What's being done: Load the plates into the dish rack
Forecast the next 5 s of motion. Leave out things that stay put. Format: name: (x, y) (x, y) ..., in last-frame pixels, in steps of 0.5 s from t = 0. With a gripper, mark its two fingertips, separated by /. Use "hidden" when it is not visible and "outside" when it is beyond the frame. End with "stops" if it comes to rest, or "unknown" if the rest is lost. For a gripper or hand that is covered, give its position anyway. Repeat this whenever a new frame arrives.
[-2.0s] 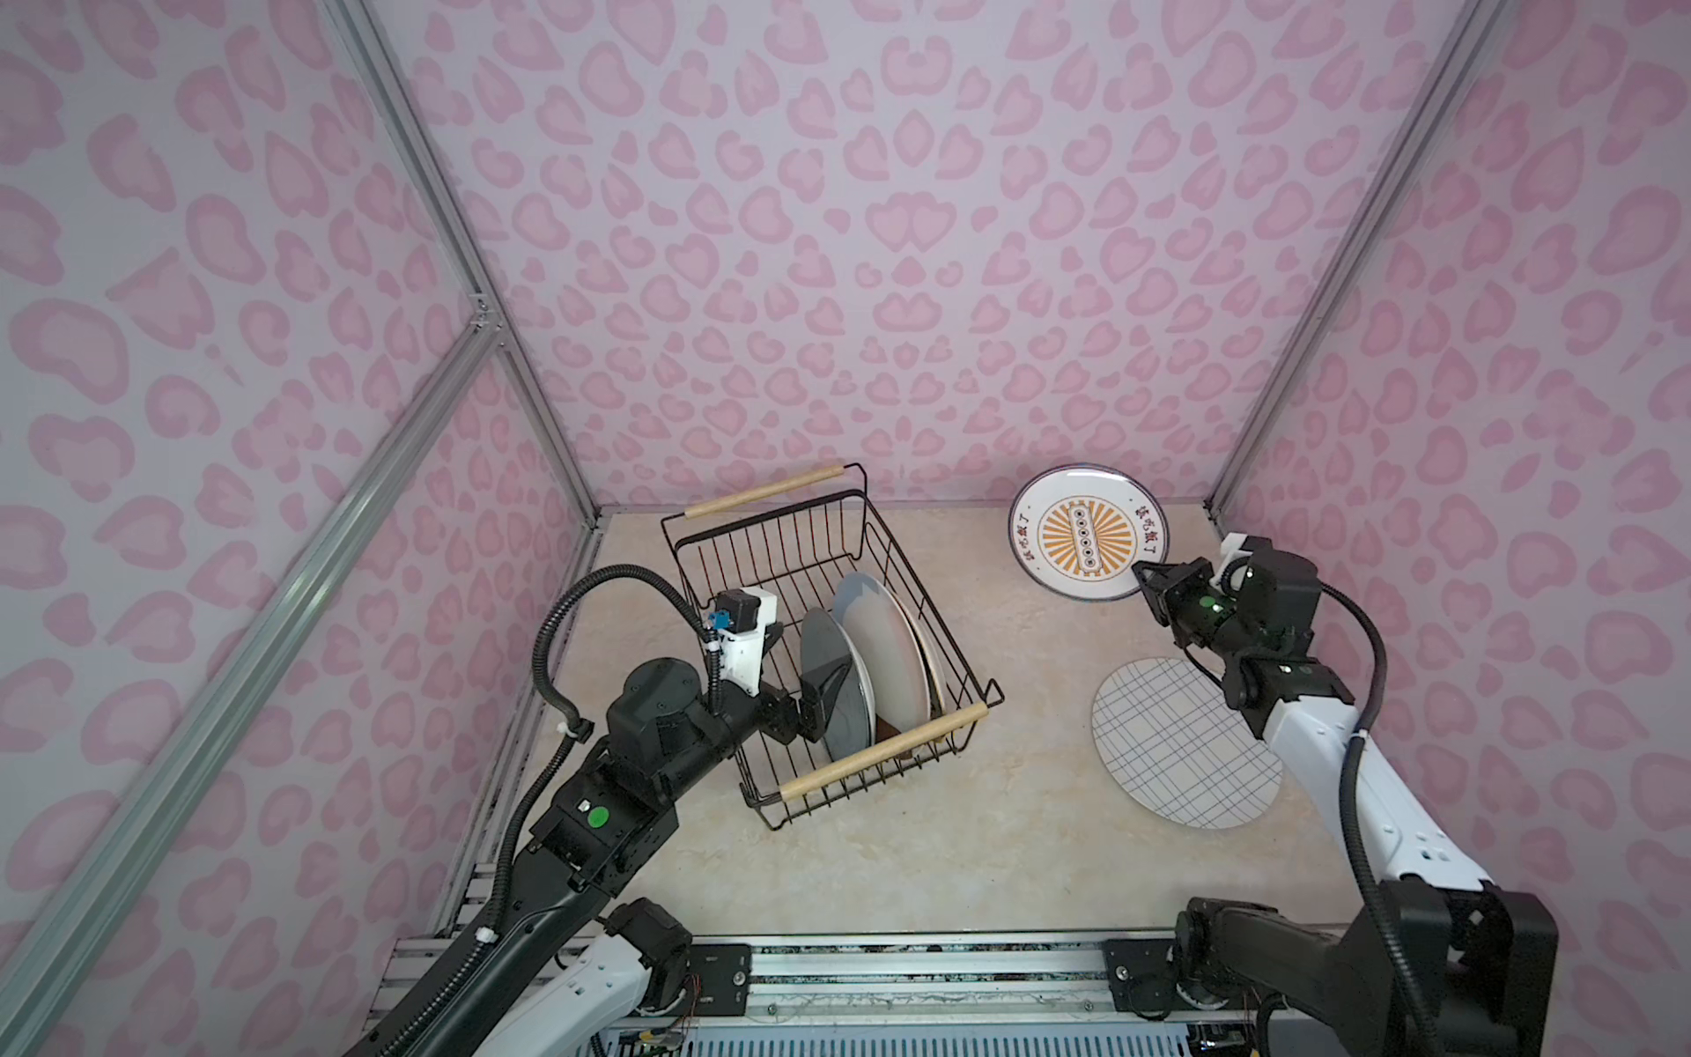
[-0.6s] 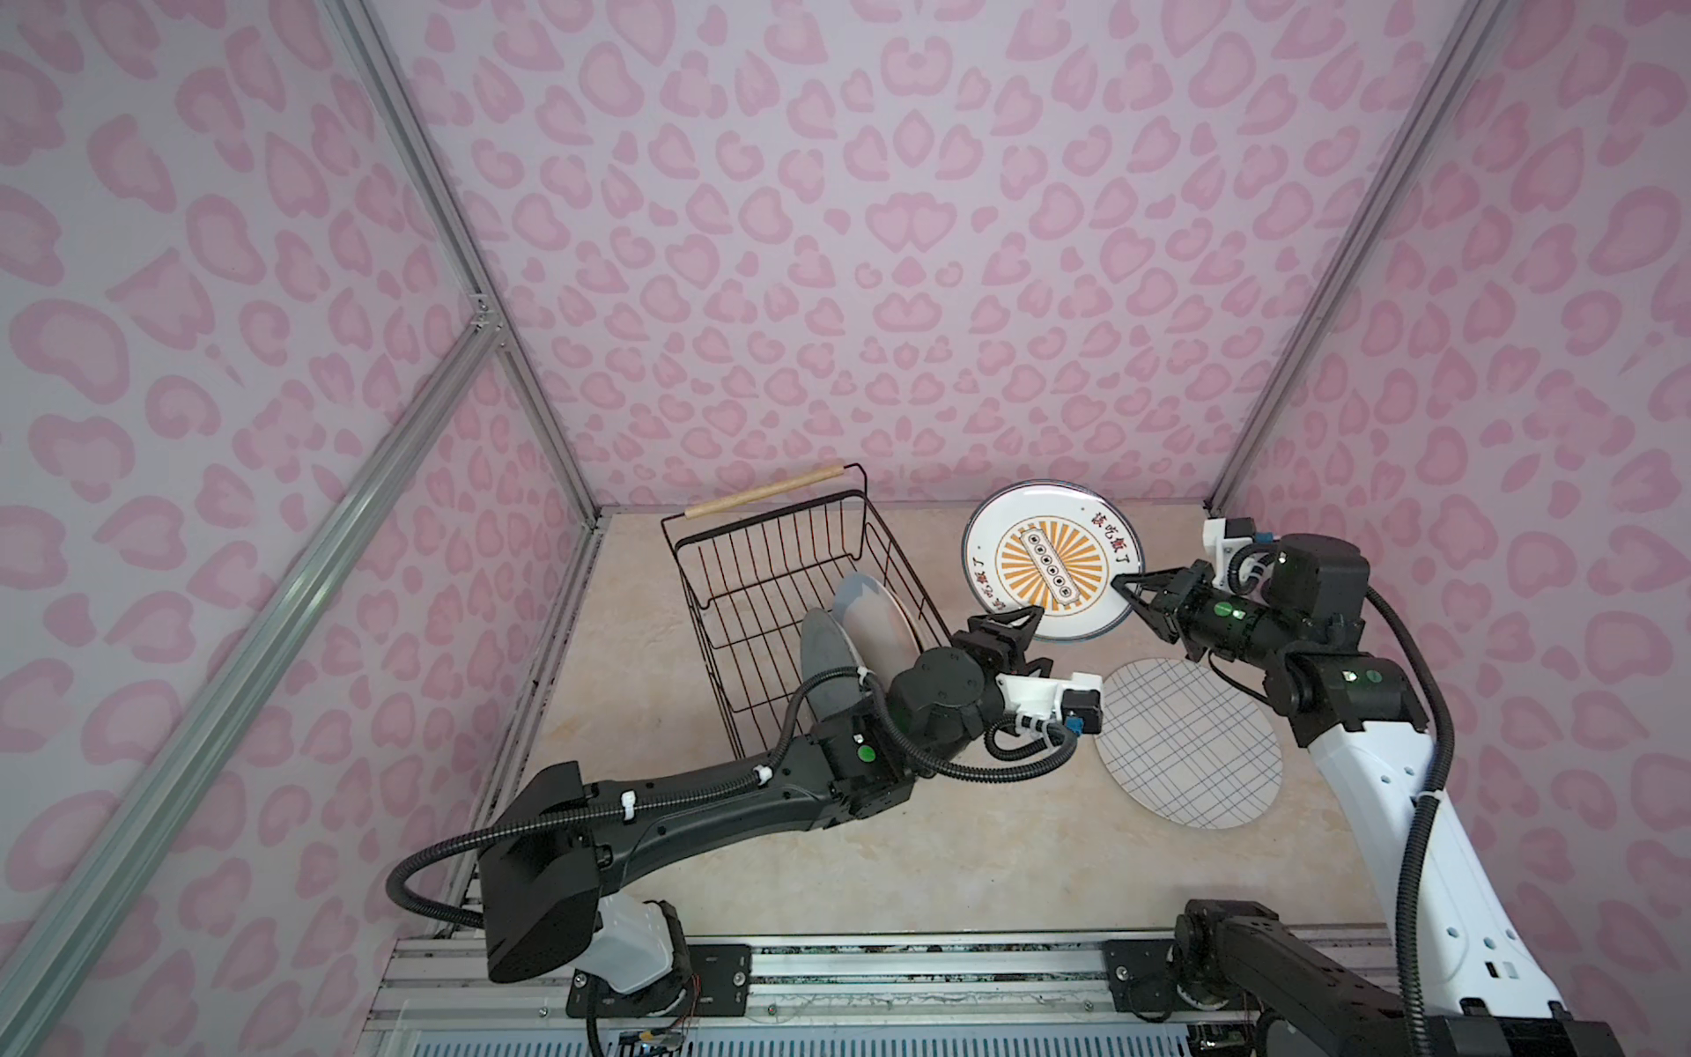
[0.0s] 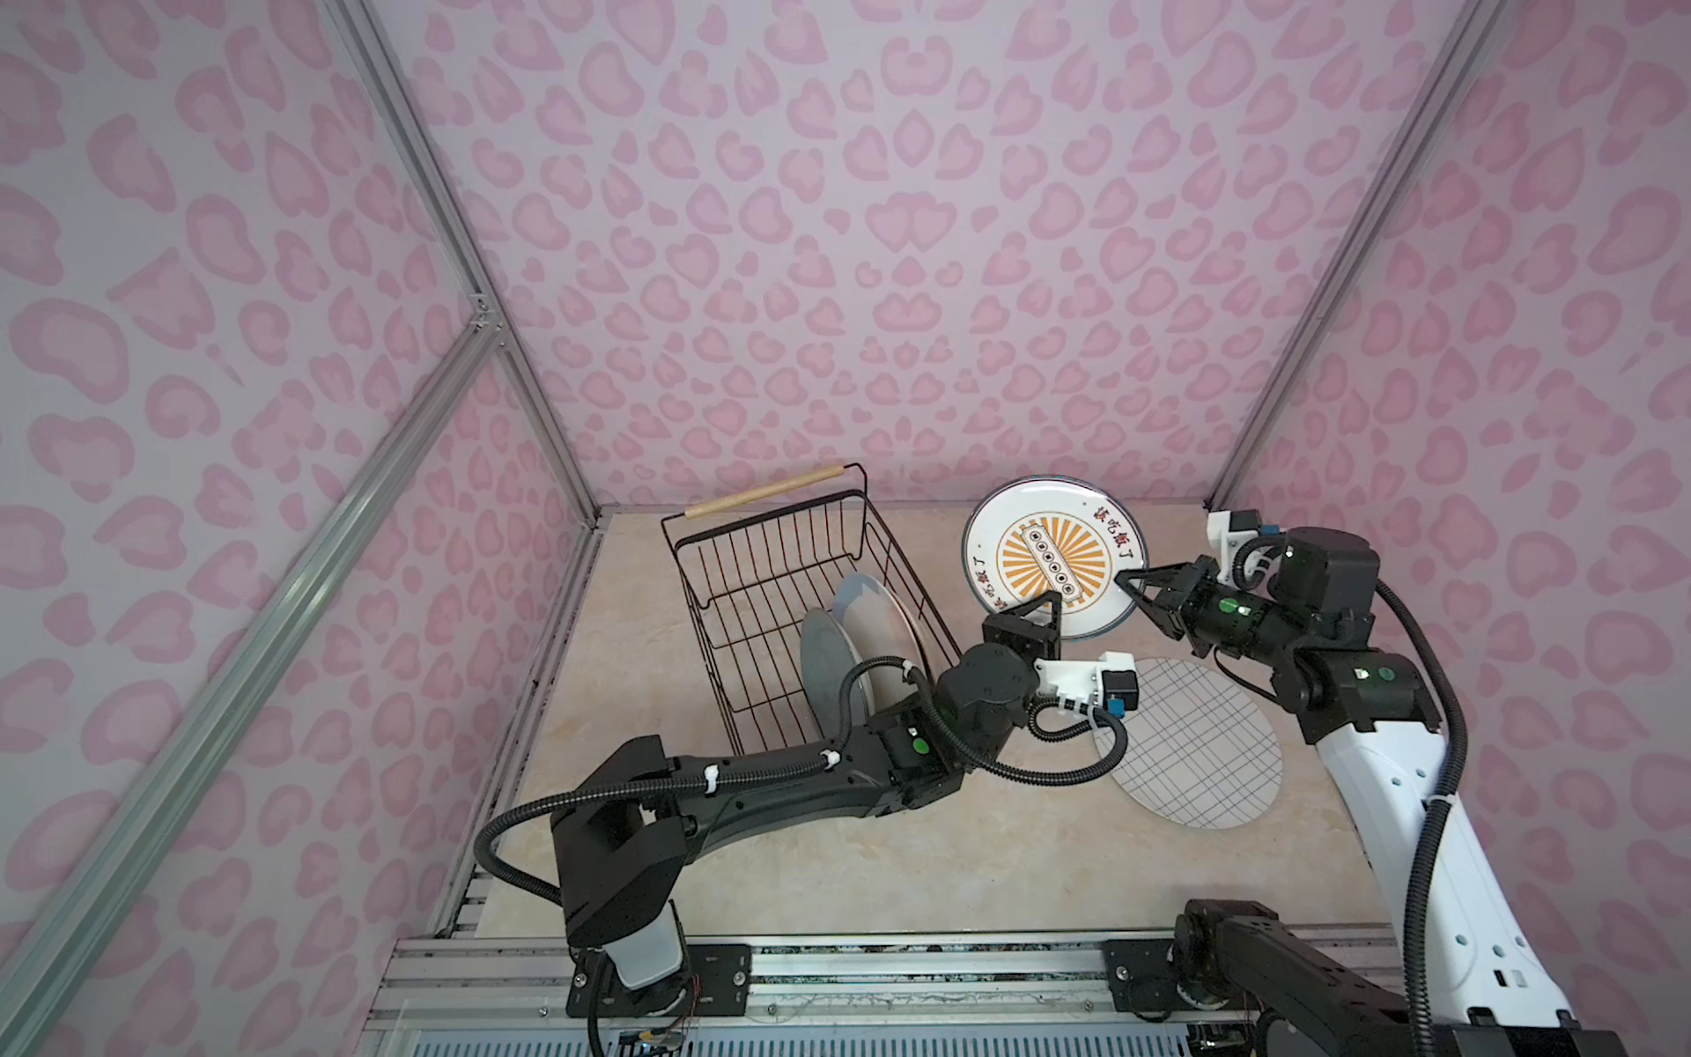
white plate with orange sunburst: (1054, 558) (1044, 544) (977, 499) (849, 503) (770, 565) (792, 651) (805, 684) (812, 693) stops
robot's left gripper: (1057, 593)/(1058, 608) (1060, 593)/(1060, 600) (1016, 530)/(1021, 536) (869, 497)/(879, 500) (758, 589)/(766, 586) (789, 631)/(796, 627) (799, 668)/(806, 664) (810, 679)/(815, 675) (811, 697)/(828, 686) (817, 701)/(831, 693) (824, 716)/(837, 709)
robot's right gripper: (1119, 576)/(1119, 578) (1116, 562)/(1127, 579) (1113, 541)/(1140, 573) (1071, 570)/(1108, 587) (1012, 601)/(1056, 599) (1005, 628)/(1049, 620) stops

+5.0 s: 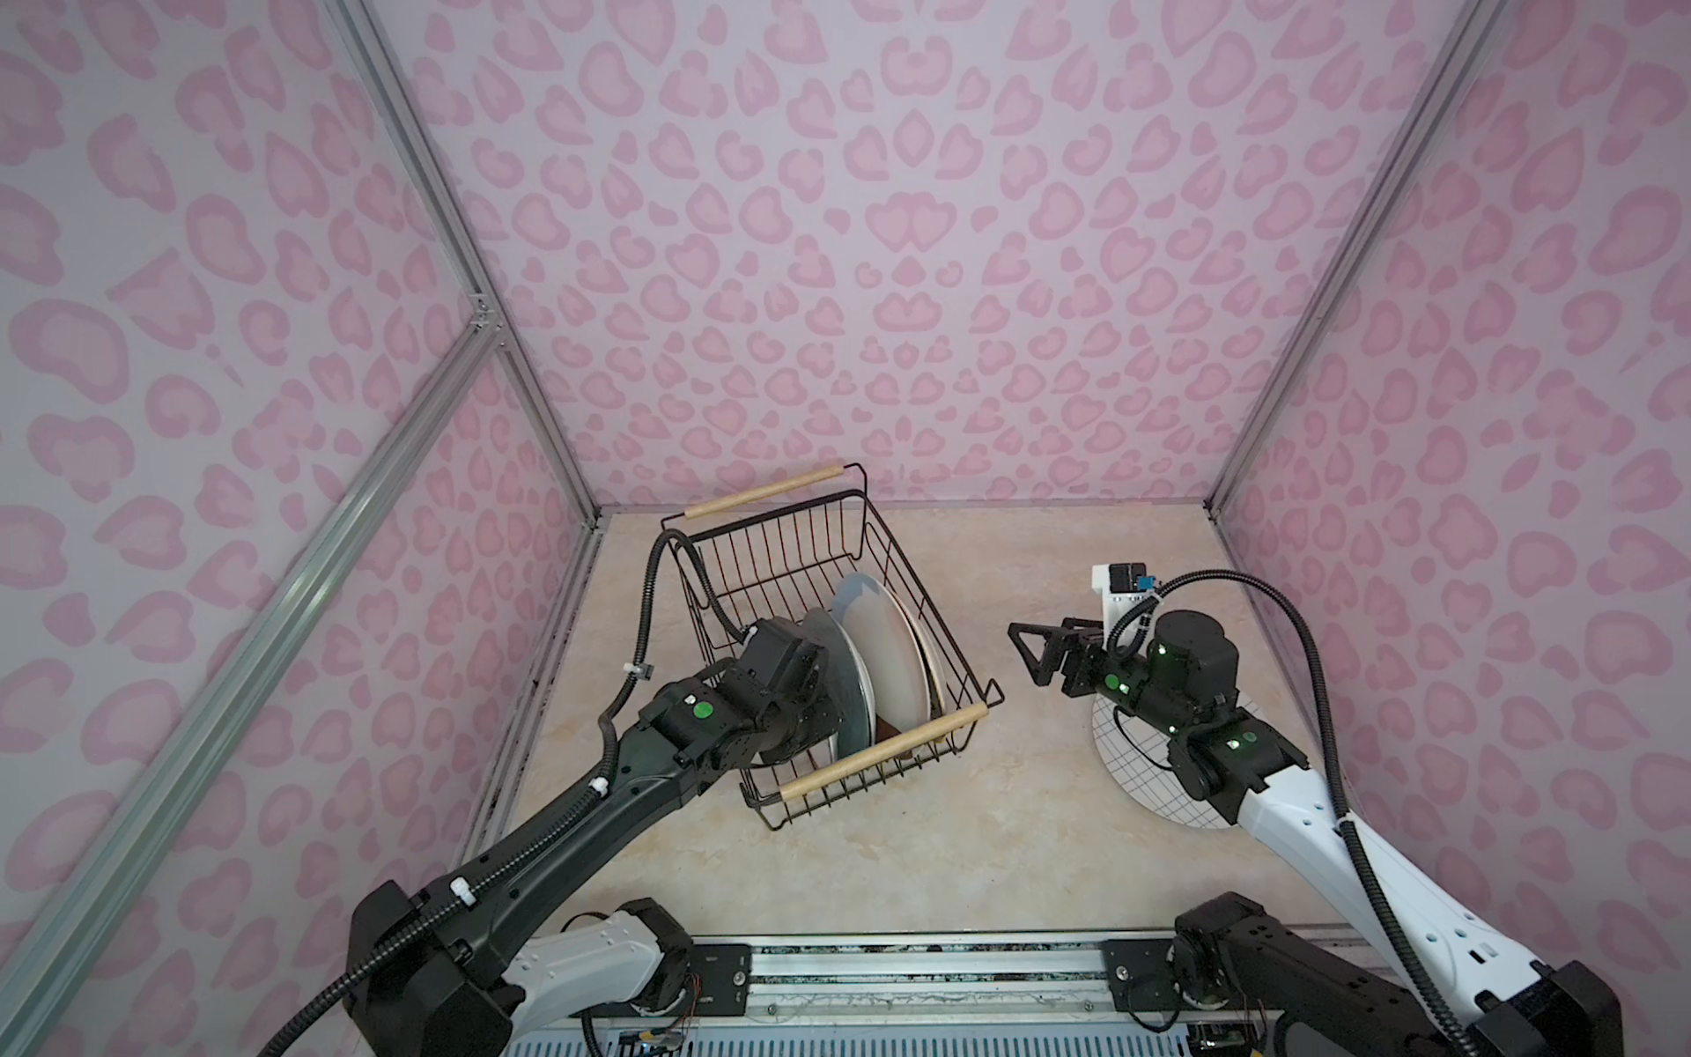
white plate with grid pattern: (1186, 743) (1186, 743) (1186, 743) (1186, 743) (1182, 737) (1158, 710) (1138, 679) (1136, 670) (1130, 660) (1125, 649) (1136, 610)
robot's left gripper: (824, 716)/(837, 709) (801, 685)/(820, 675) (763, 633)/(837, 628) (840, 656)/(896, 688) (837, 661)/(890, 698) (832, 657)/(887, 694) (823, 653)/(880, 692) (821, 652)/(879, 689) (818, 651)/(876, 689) (826, 650)/(883, 686) (832, 641)/(889, 677)
robot's right gripper: (1012, 627)/(1061, 623) (1015, 624)/(1066, 620) (1090, 624)/(1145, 641) (1243, 719)/(1277, 786) (1243, 756)/(1253, 820) (1176, 738)/(1191, 786) (1139, 730)/(1145, 760) (1162, 719)/(1164, 745) (1163, 718)/(1163, 720) (1155, 713)/(1155, 715) (1175, 666)/(1175, 667)

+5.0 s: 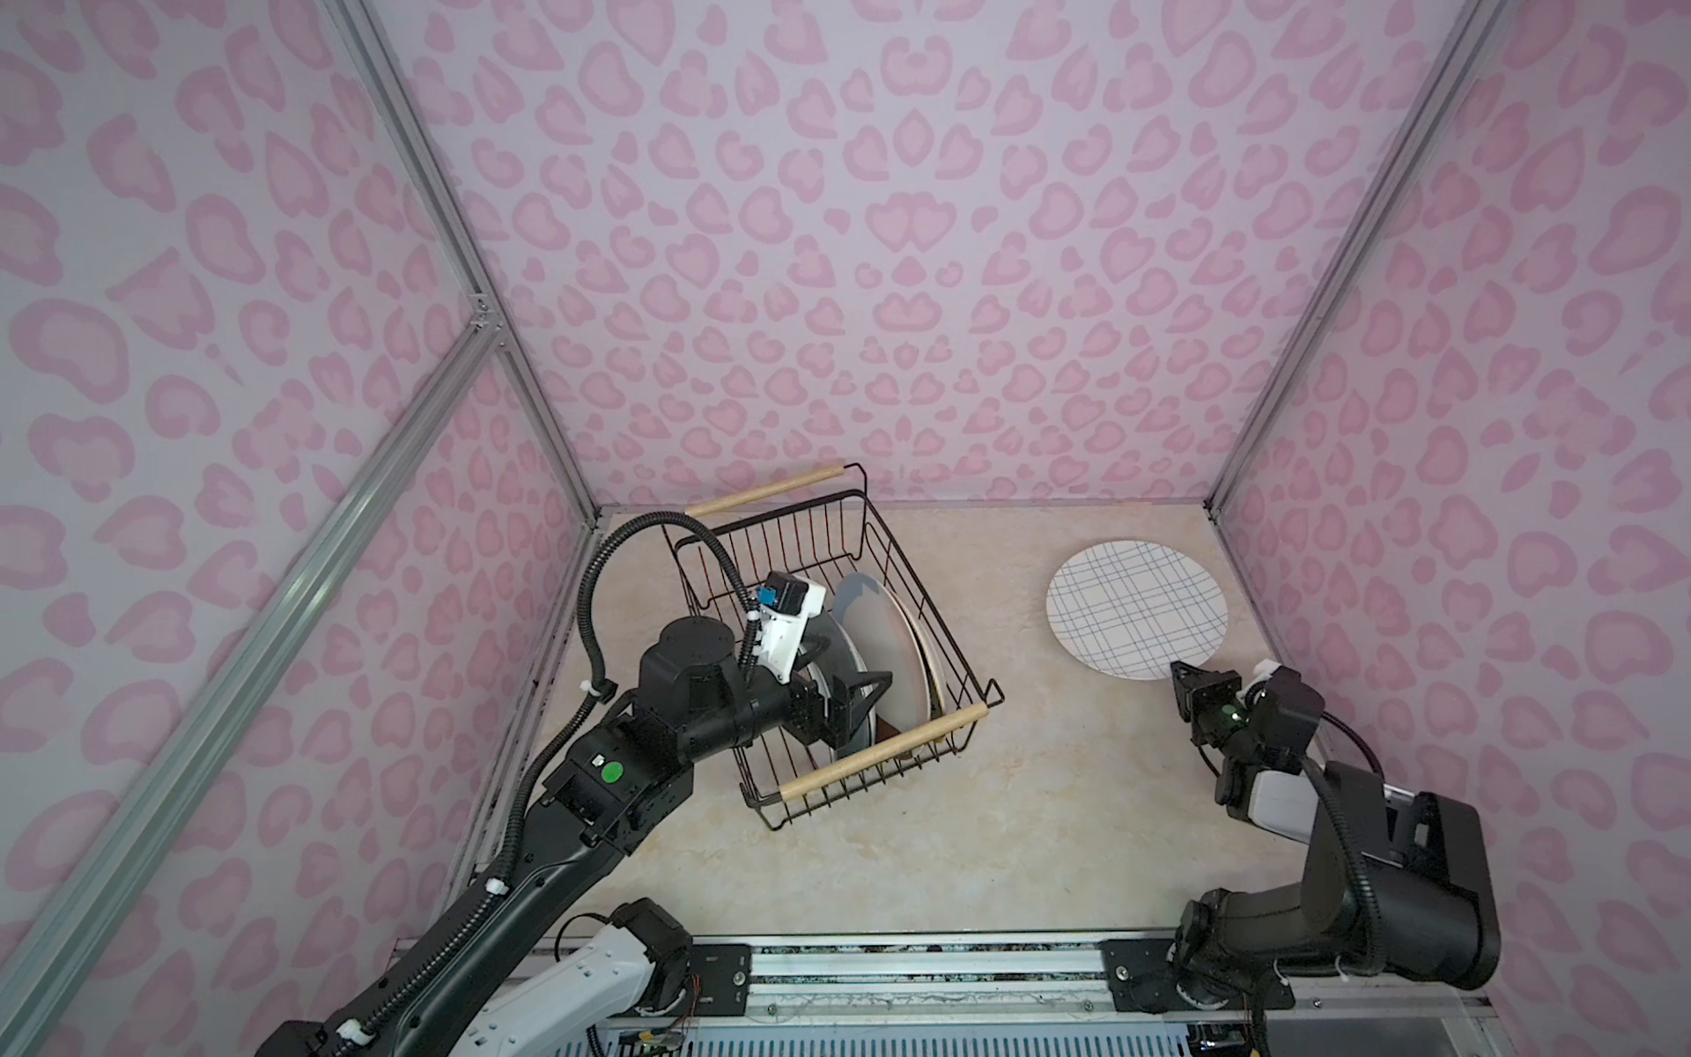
white plate with grid pattern: (1136, 610) (1127, 589) (1118, 542) (1099, 529) (1085, 520) (1082, 518) (985, 457) (844, 461) (733, 601) (768, 663) (781, 680)
robot's left gripper: (832, 641)/(889, 677) (882, 641)/(934, 698) (977, 612)/(1017, 695) (1038, 595)/(1050, 657) (1062, 575)/(1067, 604) (1077, 586)/(1077, 591) (1026, 498)/(1031, 502) (801, 499)/(808, 499) (723, 594)/(728, 592) (756, 625)/(761, 623) (769, 657)/(774, 654)
robot's right gripper: (1175, 666)/(1175, 667) (1188, 633)/(1188, 635) (1182, 591)/(1183, 593) (1162, 573)/(1163, 575) (1159, 573)/(1159, 575) (1154, 557)/(1156, 583) (1175, 521)/(1189, 558) (1083, 561)/(1118, 576) (1006, 602)/(1048, 598) (995, 633)/(1034, 614) (985, 641)/(1024, 615)

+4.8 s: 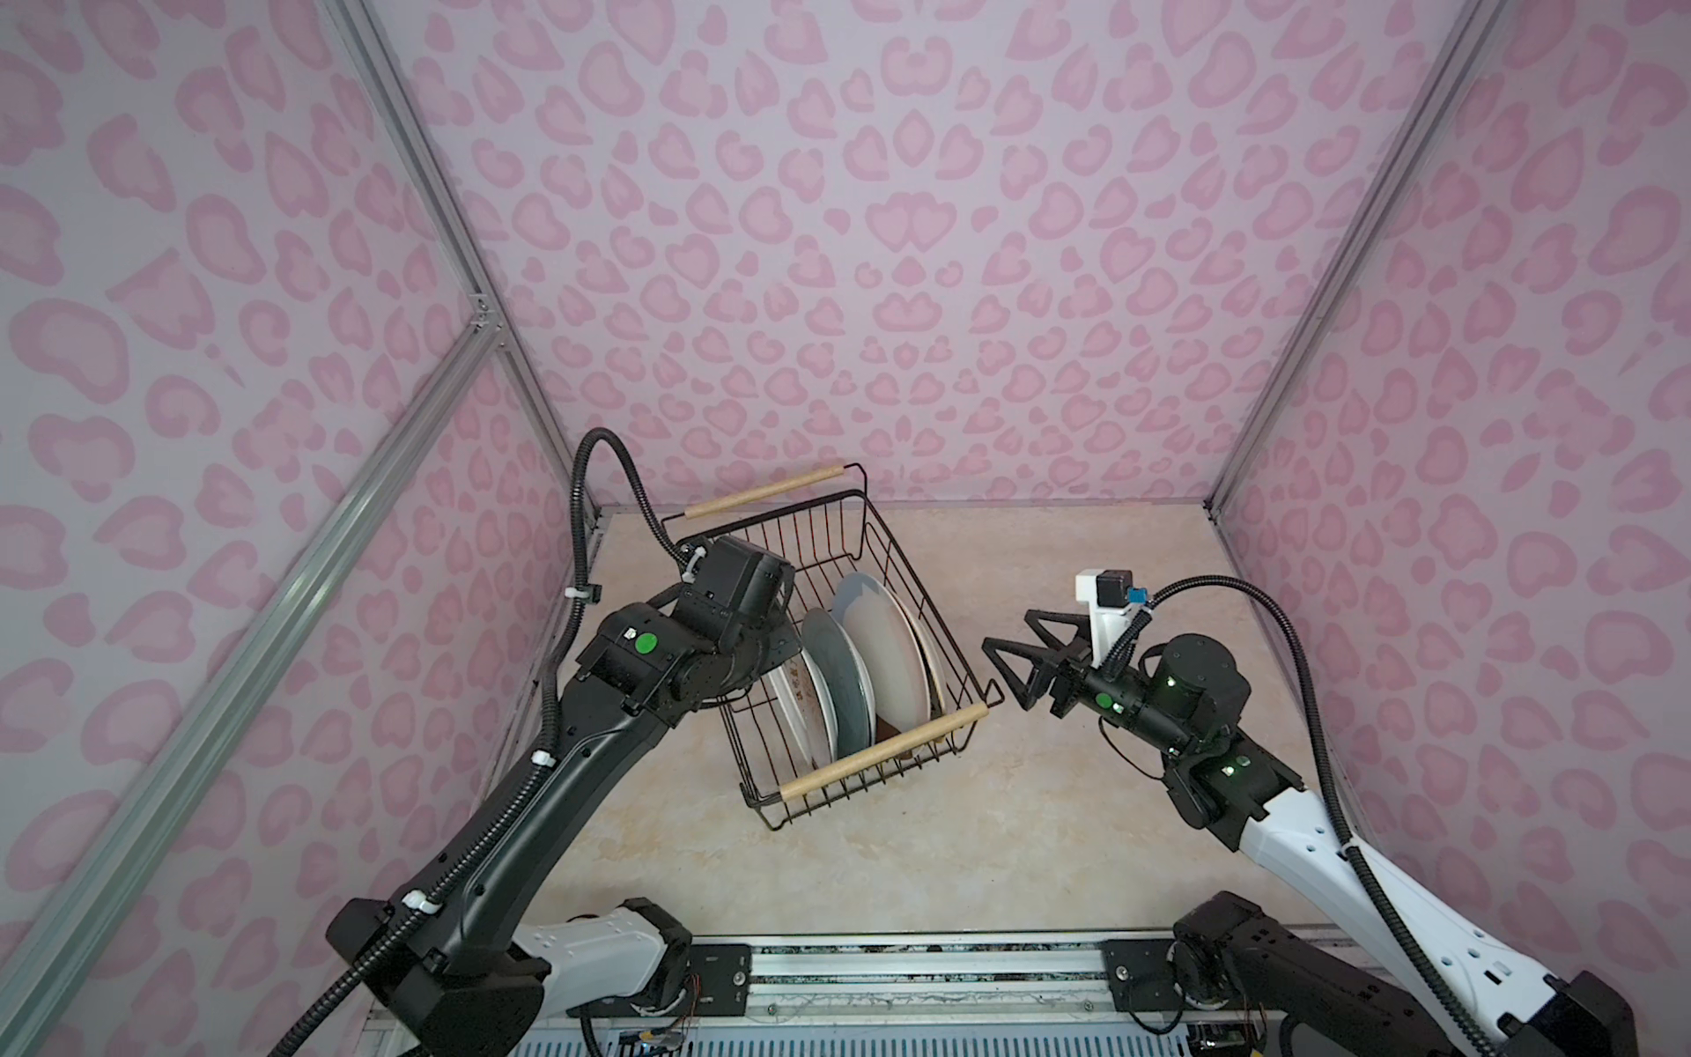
robot's left gripper: (766, 639)/(771, 636) (774, 665)/(779, 662) (781, 669)/(786, 666) (777, 686)/(791, 679) (772, 683)/(791, 673) (765, 673)/(787, 661) (721, 654)/(756, 636) (680, 703)/(723, 672) (689, 689)/(714, 672) (704, 680)/(712, 674) (723, 669)/(726, 667)
robot's right gripper: (986, 641)/(1024, 616) (985, 640)/(1024, 615) (984, 639)/(1025, 616) (983, 638)/(1025, 616) (982, 638)/(1023, 617) (980, 638)/(1022, 618) (976, 631)/(1022, 615) (952, 618)/(1000, 613) (931, 629)/(970, 623) (942, 633)/(950, 631) (957, 637)/(959, 637)

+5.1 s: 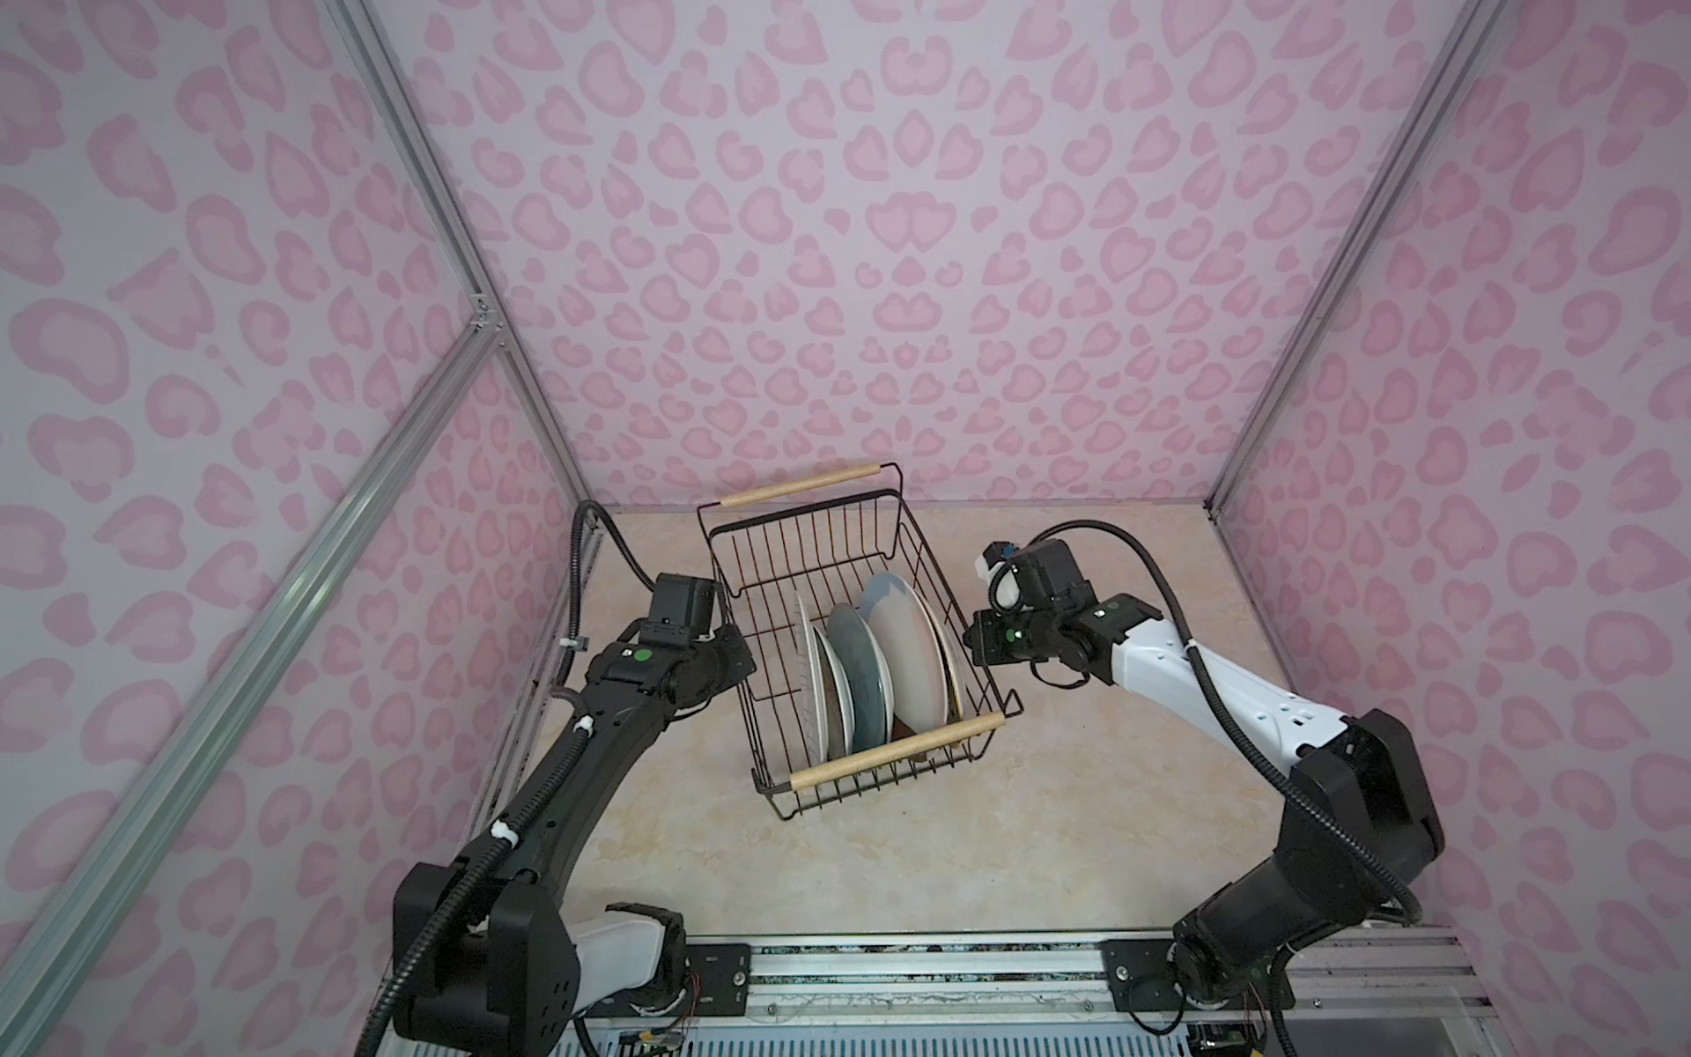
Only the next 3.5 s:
white plate with orange sunburst: (832, 690) (896, 682) stops
white plate with grid pattern: (814, 679) (877, 669) stops
black wire dish rack with wooden handles: (848, 642) (922, 634) stops
grey-green plate: (859, 679) (922, 674) stops
pastel blue and beige plate: (901, 653) (967, 655) stops
robot's left gripper: (734, 663)/(738, 661) (801, 636)/(805, 635) (805, 633)/(815, 629) (766, 585)/(791, 576) (636, 644)/(704, 608) (620, 676)/(686, 645) (606, 656)/(674, 630) (618, 679)/(684, 657)
robot's right gripper: (968, 639)/(970, 639) (1036, 656)/(1039, 656) (1042, 659)/(1057, 661) (1052, 616)/(1114, 627) (1155, 597)/(1226, 624) (1158, 652)/(1229, 675) (1154, 655)/(1225, 676) (1136, 646)/(1205, 662)

